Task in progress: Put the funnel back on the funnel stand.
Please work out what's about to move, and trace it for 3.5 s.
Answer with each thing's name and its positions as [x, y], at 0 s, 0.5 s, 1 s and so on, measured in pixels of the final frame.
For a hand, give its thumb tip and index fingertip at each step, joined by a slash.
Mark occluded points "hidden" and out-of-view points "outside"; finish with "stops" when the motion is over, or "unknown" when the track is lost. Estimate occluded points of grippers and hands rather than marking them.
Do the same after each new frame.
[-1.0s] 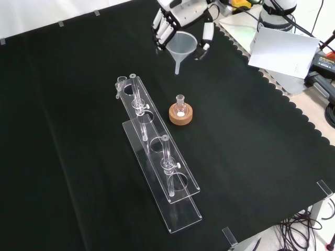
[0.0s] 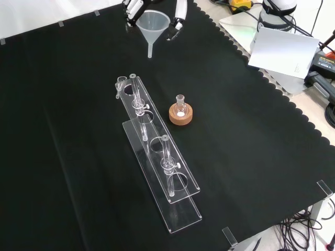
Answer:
translucent plastic funnel: [152, 28] [144, 40] [137, 54] [131, 61] [126, 66] [126, 71] [128, 77] [129, 83]
five-fingered robot hand: [168, 40]/[133, 28] [159, 52]/[123, 41] [151, 65]/[116, 56] [145, 71]/[110, 65] [141, 76]/[105, 70] [143, 74]/[103, 68] [147, 70]/[103, 62] [152, 65]/[102, 57]

